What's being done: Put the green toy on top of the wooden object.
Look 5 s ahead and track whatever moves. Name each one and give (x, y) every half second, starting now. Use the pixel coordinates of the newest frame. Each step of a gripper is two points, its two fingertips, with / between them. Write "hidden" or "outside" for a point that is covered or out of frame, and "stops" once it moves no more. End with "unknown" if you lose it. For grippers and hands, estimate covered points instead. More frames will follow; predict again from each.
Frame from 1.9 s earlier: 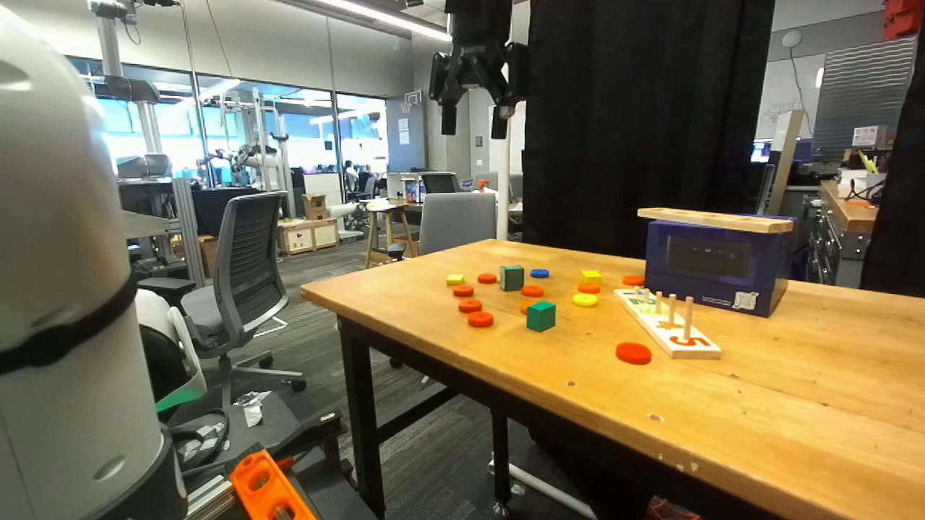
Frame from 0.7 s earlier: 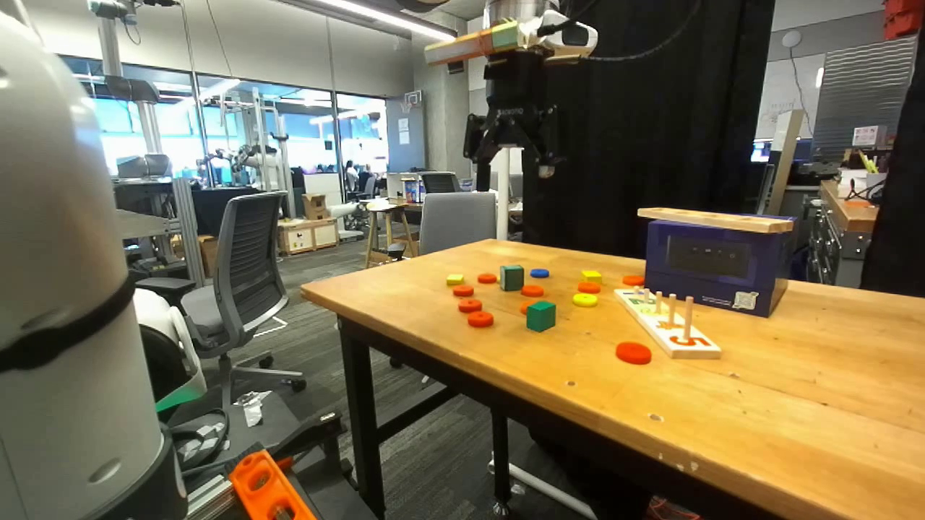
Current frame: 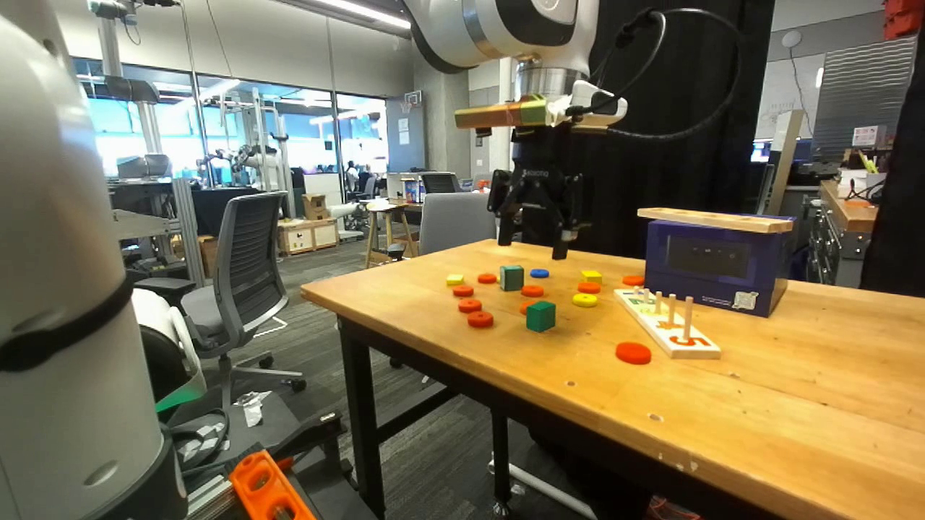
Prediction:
green toy block: (541, 316) (541, 316) (541, 316) (546, 317) (551, 310) (557, 264) (577, 180) (618, 141) (671, 156) (715, 180) (754, 201)
gripper: (558, 258)/(507, 247) (562, 298)/(513, 281) (566, 328)/(517, 307) (563, 338)/(536, 325) (558, 331)/(543, 324) (567, 284)/(551, 280) (590, 182)/(574, 182) (630, 136)/(613, 137) (688, 162)/(670, 163) (736, 200)/(716, 199) (773, 215)/(752, 214)

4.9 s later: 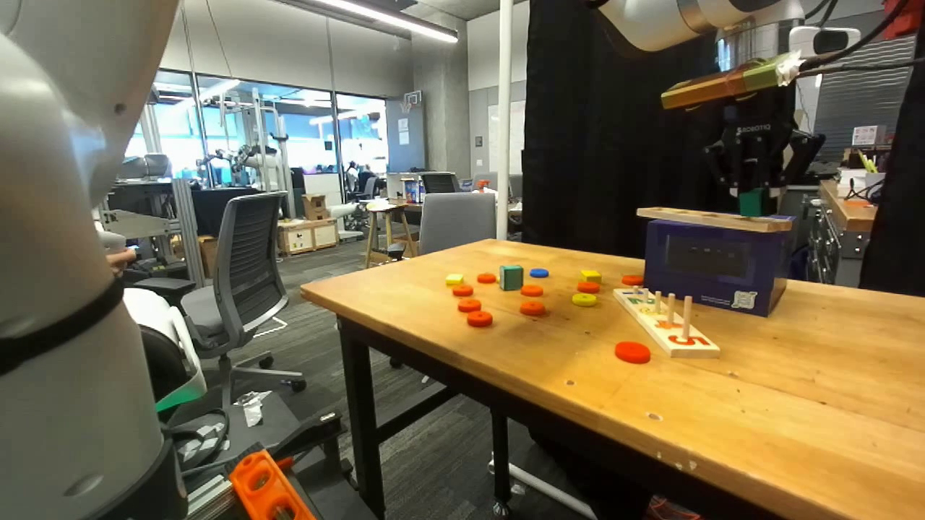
gripper: (771, 215)/(750, 214) (778, 207)/(757, 207) (774, 214)/(753, 214) (764, 220)/(745, 219) (765, 219)/(732, 217) (782, 207)/(717, 204) (767, 142)/(701, 147) (708, 87)/(644, 97) (649, 120)/(584, 125) (552, 212)/(490, 202) (520, 190)/(451, 186)

